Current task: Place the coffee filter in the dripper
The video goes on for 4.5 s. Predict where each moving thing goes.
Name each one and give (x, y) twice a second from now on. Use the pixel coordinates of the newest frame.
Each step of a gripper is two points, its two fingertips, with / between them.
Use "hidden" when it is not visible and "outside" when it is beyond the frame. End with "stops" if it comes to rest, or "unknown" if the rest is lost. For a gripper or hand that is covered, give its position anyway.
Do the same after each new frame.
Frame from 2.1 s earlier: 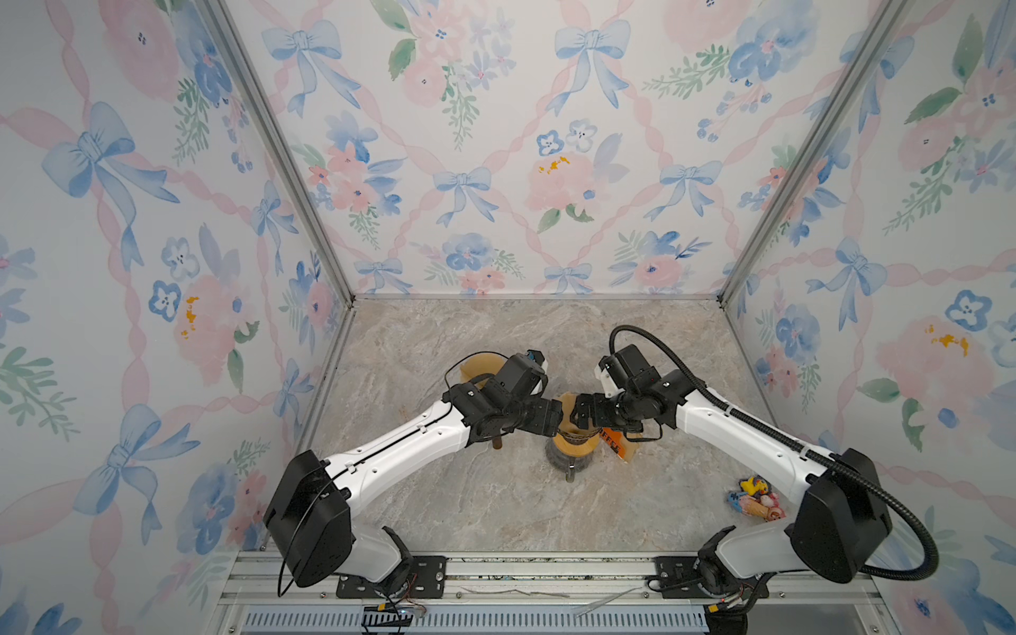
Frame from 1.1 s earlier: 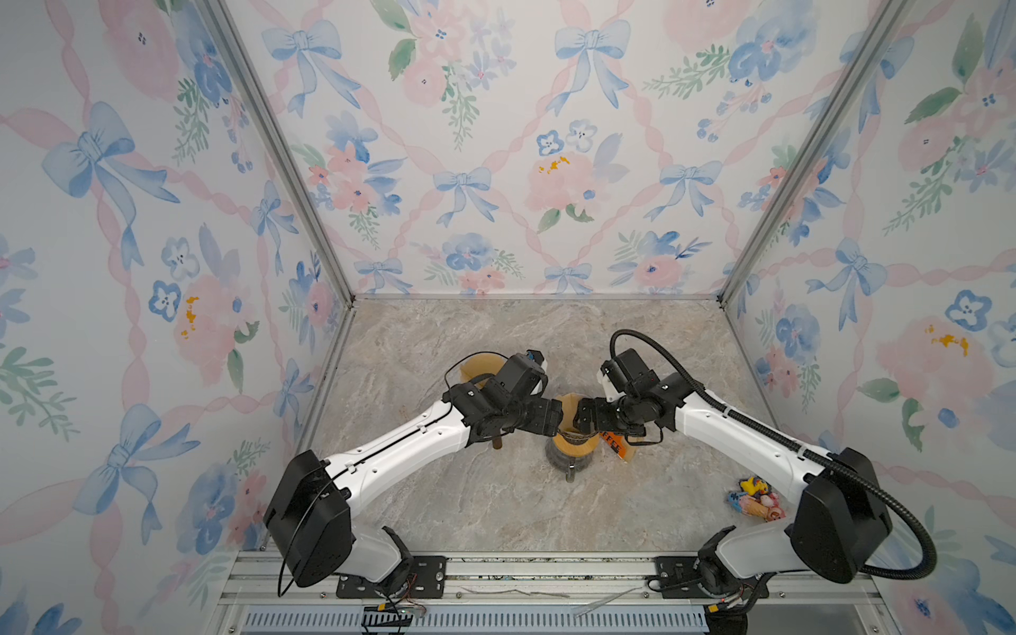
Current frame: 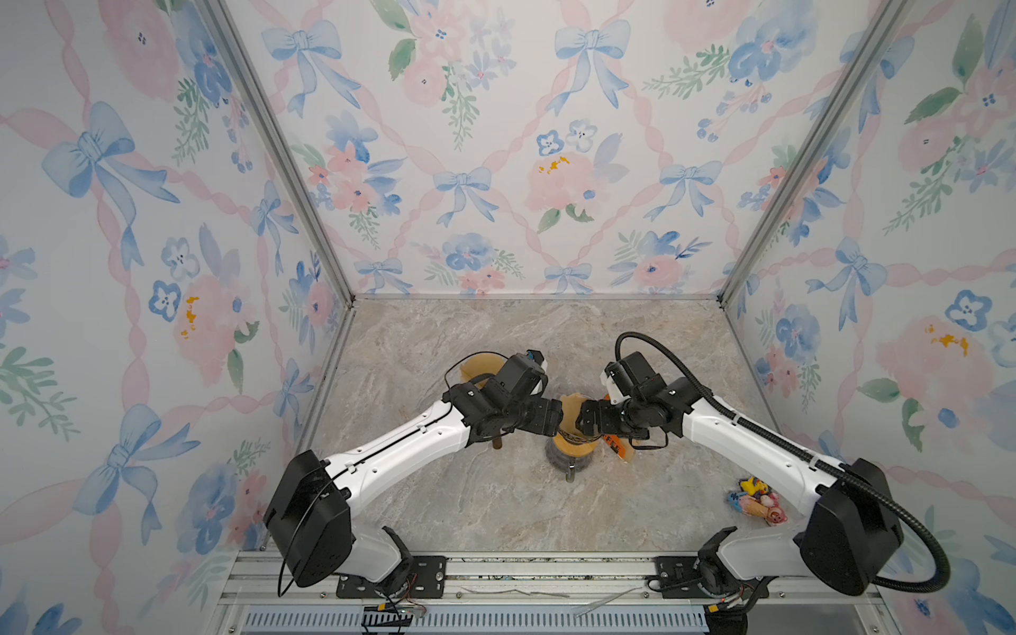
robot's left gripper: (526, 409)/(562, 417) (526, 407)/(562, 415) (515, 388)/(556, 397) (472, 369)/(516, 378) (407, 364)/(453, 362) (383, 403)/(426, 395) (378, 407)/(421, 402) (381, 398)/(423, 396) (391, 392)/(431, 392) (395, 382)/(435, 383)
robot's right gripper: (577, 425)/(615, 428) (582, 415)/(619, 418) (601, 404)/(637, 406) (617, 395)/(656, 397) (645, 389)/(686, 394) (647, 397)/(690, 400) (647, 388)/(689, 391) (655, 378)/(697, 382) (663, 377)/(705, 382) (670, 370)/(712, 377)

